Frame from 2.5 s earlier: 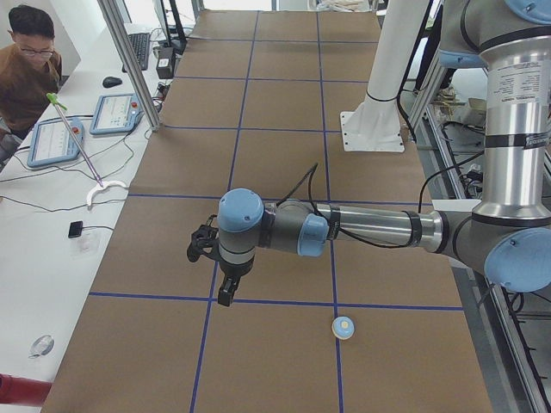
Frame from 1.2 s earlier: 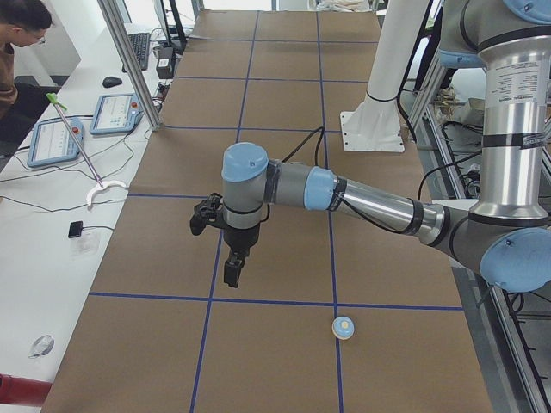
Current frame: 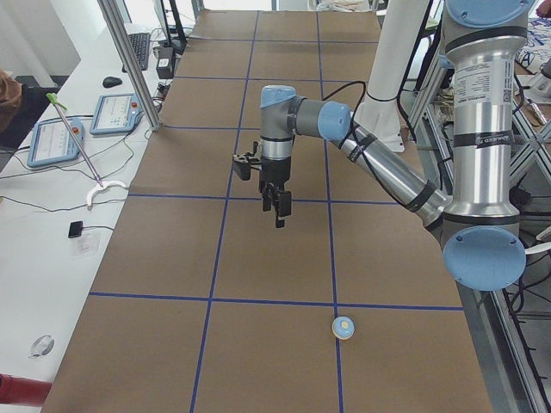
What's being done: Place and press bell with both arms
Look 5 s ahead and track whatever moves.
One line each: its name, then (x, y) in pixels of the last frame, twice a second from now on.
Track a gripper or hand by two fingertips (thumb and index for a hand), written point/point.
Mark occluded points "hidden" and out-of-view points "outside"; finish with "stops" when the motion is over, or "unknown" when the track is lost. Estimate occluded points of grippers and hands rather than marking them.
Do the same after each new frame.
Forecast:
hand on the left: outside outside (34, 127)/(30, 134) (36, 124)/(32, 132) (40, 119)/(35, 127) outside outside outside outside (31, 109)/(28, 117) (35, 108)/(32, 115)
hand on the right: outside outside (62, 84)/(67, 84) (63, 83)/(68, 83) (62, 80)/(67, 81) (50, 73)/(56, 77) (49, 69)/(55, 73) (58, 69)/(64, 71) (62, 68)/(69, 71) (66, 67)/(73, 70) (67, 69)/(73, 73)
robot's left gripper: (277, 228)/(266, 212) (301, 233)/(279, 225) (330, 253)/(302, 252) (349, 274)/(321, 278) (353, 291)/(325, 296) (354, 306)/(327, 311) (356, 315)/(328, 320) (357, 323)/(329, 329) (359, 327)/(331, 333) (360, 329)/(333, 334) (361, 333)/(341, 336)

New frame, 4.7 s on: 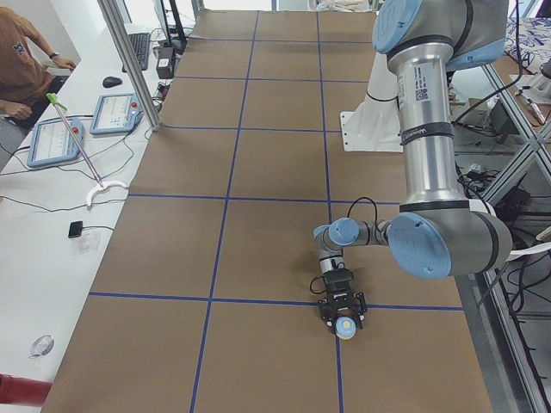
light blue bell: (345, 328) (355, 327) (364, 325) (346, 314) (307, 280) (263, 236) (226, 195) (225, 165) (225, 135) (234, 121) (241, 118)
hand on the left: (31, 109)/(28, 117) (39, 106)/(35, 114) (47, 103)/(43, 111) (49, 104)/(45, 111) (50, 102)/(46, 110) (51, 100)/(47, 107) (51, 98)/(48, 105) (48, 105)/(45, 112) (46, 112)/(42, 118) stops
hand on the right: (68, 66)/(75, 70) (66, 72)/(72, 75) (64, 77)/(69, 80) (66, 75)/(71, 77) (68, 72)/(73, 74) (70, 68)/(75, 71) (71, 65)/(77, 69) outside outside outside outside
robot's left gripper: (361, 329)/(334, 334) (363, 336)/(343, 339) (376, 334)/(354, 337) (366, 323)/(344, 325) (310, 300)/(292, 297) (260, 259)/(247, 253) (217, 194)/(211, 186) (210, 149)/(212, 139) (214, 133)/(219, 123) (227, 127)/(232, 117) (236, 123)/(241, 114)

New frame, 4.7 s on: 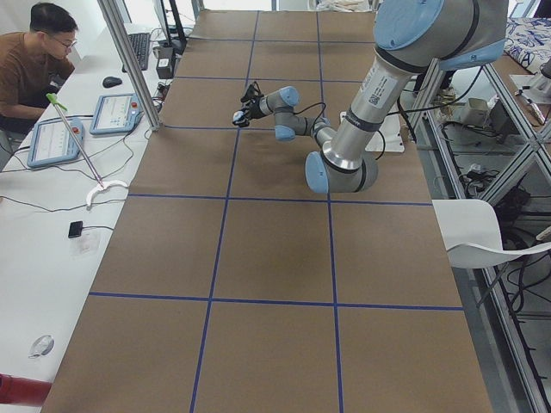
light blue bell: (240, 118) (242, 119) (244, 119) (245, 120) (247, 122) (249, 123) (250, 124) (250, 124) hidden hidden hidden
hand on the right: outside outside outside outside outside outside outside (61, 82)/(67, 83) (57, 91)/(62, 94) (52, 102)/(57, 107) outside
robot's left gripper: (233, 124)/(238, 114) (237, 124)/(241, 115) (237, 124)/(242, 115) (239, 125)/(244, 116) (240, 127)/(244, 118) (240, 127)/(246, 114) (233, 116)/(240, 102) (217, 116)/(224, 101) (203, 129)/(209, 114) (194, 155)/(201, 139) (185, 178)/(194, 160)
robot's right gripper: outside outside outside outside outside outside outside outside (254, 15)/(256, 9) (243, 52)/(245, 45) (238, 76)/(241, 68)

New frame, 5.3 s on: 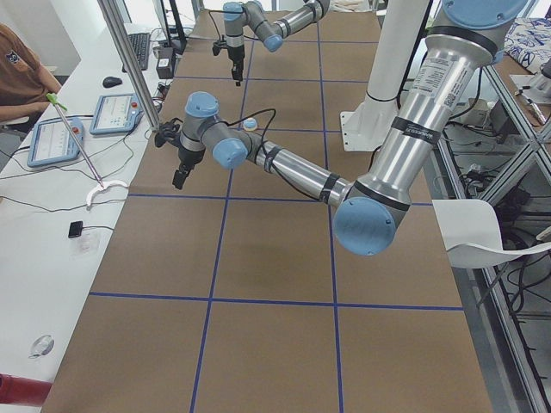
robot's left gripper: (180, 187)/(191, 169) (175, 201)/(189, 183) (174, 208)/(189, 190) (175, 209)/(189, 191) (175, 209)/(189, 191) (175, 209)/(189, 191) (175, 209)/(189, 191) (175, 210)/(190, 191) (185, 233)/(200, 213) (186, 279)/(205, 254) (200, 305)/(218, 278)
robot's right gripper: (238, 86)/(241, 80) (245, 99)/(245, 99) (246, 112)/(246, 112) (247, 115)/(247, 115) (247, 117)/(247, 117) (248, 119)/(248, 119) (248, 120)/(248, 120) (242, 109)/(242, 108) (241, 82)/(243, 73) (250, 50)/(248, 41) (263, 30)/(260, 23)

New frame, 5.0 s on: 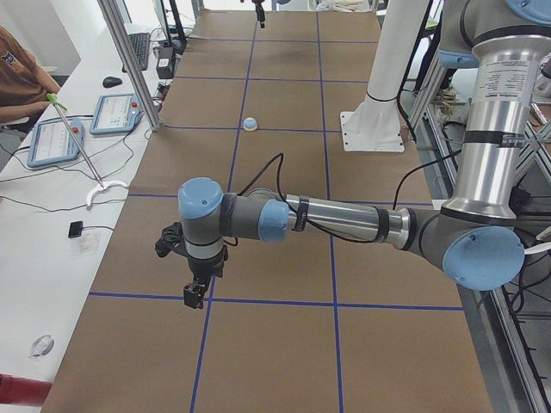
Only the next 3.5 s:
robot's left gripper: (199, 305)/(218, 277) (212, 315)/(228, 286) (230, 318)/(241, 286) stops
robot's right gripper: (263, 30)/(260, 23) (267, 19)/(266, 12) (277, 9)/(276, 3) (279, 5)/outside stops

